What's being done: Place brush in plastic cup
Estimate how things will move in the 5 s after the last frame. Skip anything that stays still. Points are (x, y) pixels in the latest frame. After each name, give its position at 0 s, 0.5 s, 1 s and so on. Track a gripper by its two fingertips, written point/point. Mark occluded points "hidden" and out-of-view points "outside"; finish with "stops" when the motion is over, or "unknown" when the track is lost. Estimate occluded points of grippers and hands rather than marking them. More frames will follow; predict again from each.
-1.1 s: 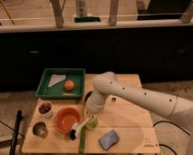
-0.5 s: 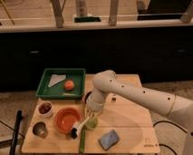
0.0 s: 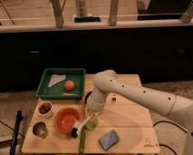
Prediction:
white dish brush: (80, 126) (81, 128) (77, 134) hidden hidden hidden hidden hidden hidden hidden hidden
green plastic cup: (92, 123) (92, 123) (89, 126) (87, 133) (91, 130) (90, 126) (91, 126) (94, 128) (98, 132) stops
green chili pepper: (82, 140) (82, 140) (82, 140) (81, 143) (80, 145) stops
robot gripper: (87, 119)/(90, 120) (86, 118)/(91, 120) (82, 115)/(95, 122) (77, 111)/(99, 125) (77, 111)/(99, 124) (78, 111)/(99, 124) (78, 110)/(100, 123) stops

